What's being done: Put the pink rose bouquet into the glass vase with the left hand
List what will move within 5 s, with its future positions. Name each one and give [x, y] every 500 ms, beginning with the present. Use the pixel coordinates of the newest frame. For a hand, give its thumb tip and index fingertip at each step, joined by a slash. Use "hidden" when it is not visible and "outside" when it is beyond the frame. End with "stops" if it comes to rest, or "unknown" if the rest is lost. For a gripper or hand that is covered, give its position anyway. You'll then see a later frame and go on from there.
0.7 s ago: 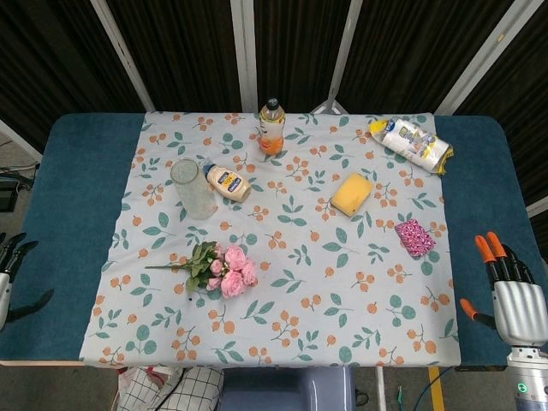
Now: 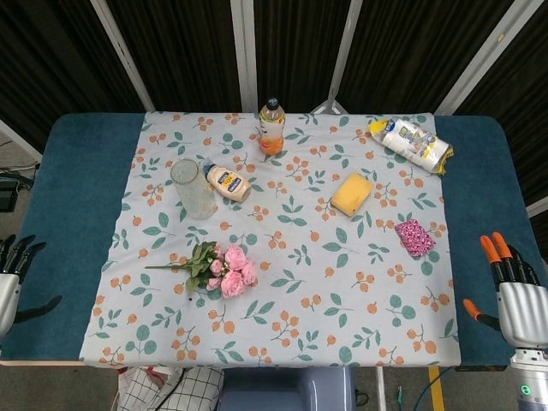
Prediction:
pink rose bouquet: [214, 270] [214, 270] [214, 270] [214, 270] [214, 271] [213, 271] [218, 268] [228, 252] [234, 203] [223, 148] [214, 118]
left robot hand: [61, 296]/[46, 244] [99, 292]/[92, 236] [145, 293]/[146, 238] [186, 291]/[192, 240] [208, 291]/[216, 246] [212, 288]/[220, 251] [216, 283]/[223, 251] [222, 270]/[229, 229] [225, 230]/[224, 183] [219, 175]/[213, 129] [211, 145]/[205, 98]
right robot hand: [466, 301]/[483, 237] [466, 301]/[483, 238] [467, 301]/[485, 238] [469, 301]/[488, 237] [472, 301]/[493, 237] [472, 301]/[494, 236] [471, 301]/[492, 237] [469, 301]/[490, 237] [469, 299]/[490, 237] [475, 297]/[497, 235] [477, 296]/[499, 235]

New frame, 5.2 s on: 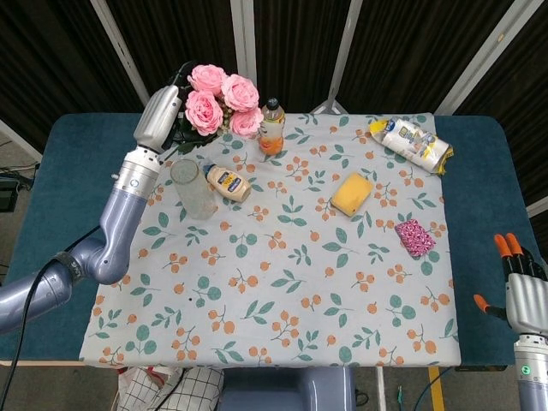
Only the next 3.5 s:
pink rose bouquet: [212, 110] [214, 123] [213, 135] [197, 152] [181, 161] [173, 164] stops
left robot hand: [208, 139]/[203, 91] [209, 151]/[205, 103] [206, 163]/[203, 116] [182, 175]/[188, 116] [163, 179]/[171, 119] [139, 184]/[137, 126] [100, 210]/[87, 155] [66, 245]/[51, 191]
right robot hand: [476, 296]/[497, 235] [475, 296]/[497, 235] [474, 296]/[497, 235] [474, 296]/[497, 235] [472, 296]/[495, 235] [470, 296]/[491, 235] [466, 297]/[486, 235] [464, 297]/[481, 235]

